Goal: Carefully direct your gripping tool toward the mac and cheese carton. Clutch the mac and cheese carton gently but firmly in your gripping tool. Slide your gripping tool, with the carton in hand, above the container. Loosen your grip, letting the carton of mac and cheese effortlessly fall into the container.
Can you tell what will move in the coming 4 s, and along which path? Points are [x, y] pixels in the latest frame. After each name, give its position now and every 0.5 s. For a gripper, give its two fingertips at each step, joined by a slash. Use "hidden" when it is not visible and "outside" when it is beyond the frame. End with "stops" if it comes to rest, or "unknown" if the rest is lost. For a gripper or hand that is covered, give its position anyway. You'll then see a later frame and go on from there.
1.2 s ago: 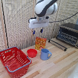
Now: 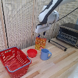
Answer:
orange mac and cheese carton: [41, 44] [41, 44] [41, 44] [41, 41] [40, 37] [38, 31] [31, 33] [24, 36] [18, 39]
gripper: [45, 35]/[40, 36] [44, 38]/[40, 40] [44, 41]/[41, 42] [43, 40]/[42, 40] [43, 32]/[41, 32] [39, 26]/[37, 27] [32, 28]/[30, 28] [25, 25]/[23, 25] [18, 33]/[16, 33]

